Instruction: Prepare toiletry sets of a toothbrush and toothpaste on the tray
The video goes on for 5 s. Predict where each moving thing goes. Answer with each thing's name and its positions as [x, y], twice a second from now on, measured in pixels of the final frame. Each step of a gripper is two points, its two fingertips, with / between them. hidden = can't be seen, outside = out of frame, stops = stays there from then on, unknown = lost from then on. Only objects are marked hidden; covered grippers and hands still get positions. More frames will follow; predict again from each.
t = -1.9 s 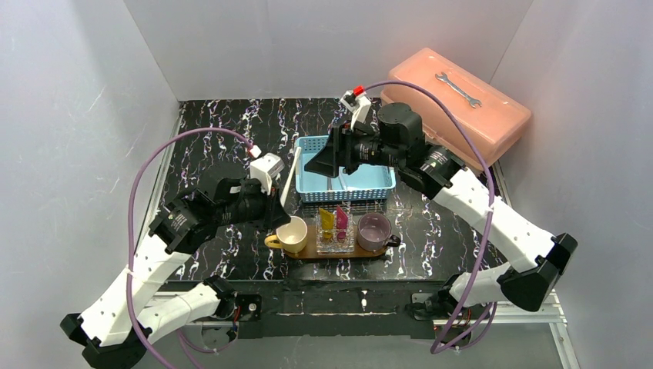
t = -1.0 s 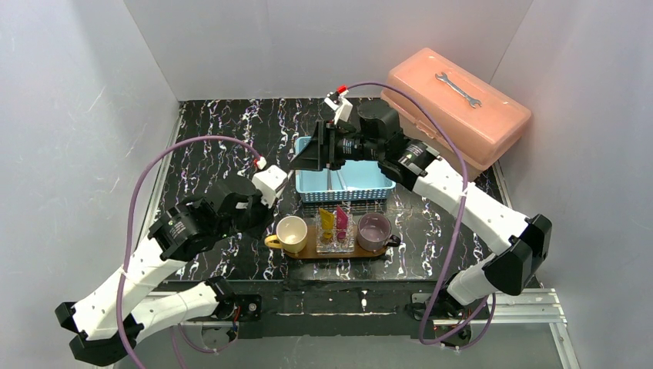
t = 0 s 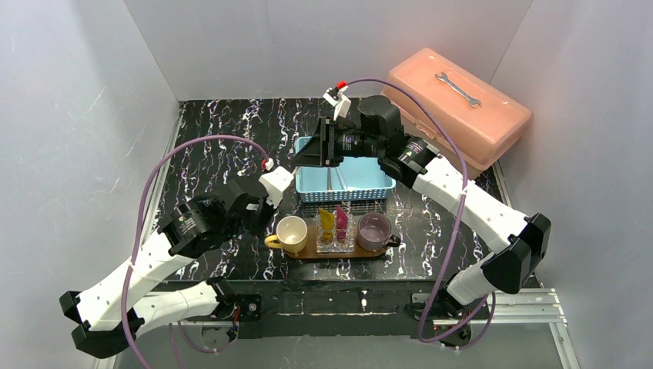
white toothbrush: [282, 190] [282, 190] [282, 190] [280, 190] [302, 196] [329, 216] [344, 226] [348, 226] hidden [351, 231] [353, 234]
robot's left gripper: [273, 214]/[273, 214] [272, 214]/[273, 215] [272, 214]/[272, 215] [267, 210]/[280, 222] [274, 209]/[296, 231] [290, 211]/[312, 233] [290, 212]/[314, 229] [273, 212]/[300, 221] [264, 210]/[292, 216] stops
robot's right gripper: [290, 160]/[295, 160] [291, 162]/[295, 162] [292, 164]/[293, 164] [291, 167]/[291, 167] [315, 171]/[316, 170] [341, 190]/[341, 189] [345, 214]/[346, 213] [343, 221]/[345, 220] [343, 224]/[344, 223] [346, 227]/[347, 226] [350, 231]/[351, 230]

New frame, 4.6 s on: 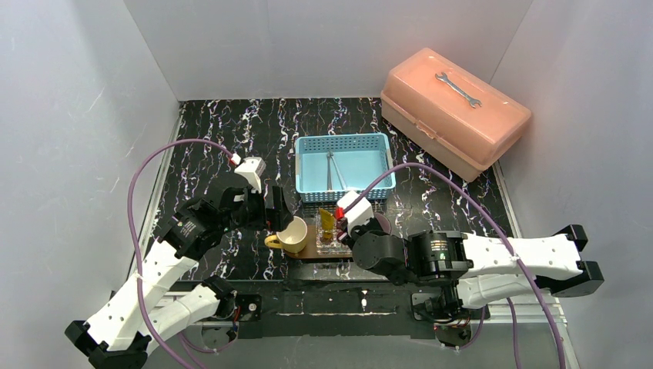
robot's left gripper: [265, 210]/[293, 216] [267, 210]/[294, 217] [268, 211]/[295, 217] [268, 211]/[295, 217] [268, 211]/[295, 217] [268, 211]/[295, 218] [268, 211]/[295, 218] [269, 211]/[296, 218] [271, 213]/[297, 222] [272, 218]/[297, 228] [274, 221]/[299, 230]
robot's right gripper: [346, 227]/[347, 226] [350, 231]/[351, 230] [350, 233]/[352, 232] [352, 232]/[353, 231] [352, 232]/[353, 231] [351, 232]/[354, 231] [349, 235]/[355, 230] [340, 227]/[350, 219] [333, 173]/[345, 166] [333, 153]/[343, 148] [336, 169]/[346, 165]

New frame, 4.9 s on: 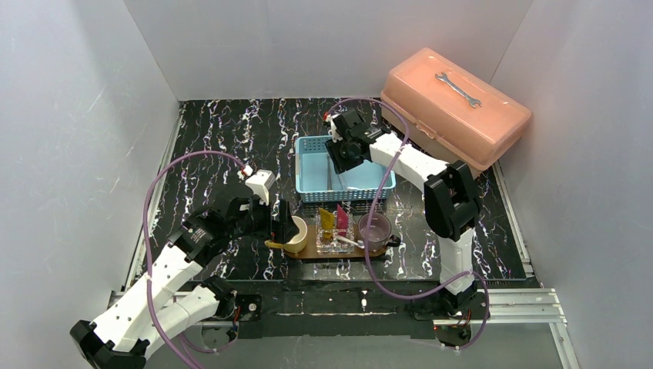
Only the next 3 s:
thin light grey toothbrush: [338, 171] [338, 171] [338, 171] [339, 172] [342, 172] [348, 168] [353, 162]
robot's left gripper: [274, 221]/[299, 230] [274, 221]/[299, 230] [274, 221]/[299, 230] [274, 221]/[299, 230] [274, 221]/[299, 230] [275, 214]/[300, 224] [275, 193]/[300, 205]
robot's right gripper: [336, 170]/[346, 166] [336, 177]/[348, 172] [336, 177]/[347, 172] [340, 173]/[343, 171] [343, 171]/[343, 171] [347, 159]/[347, 159] [350, 139]/[350, 138]

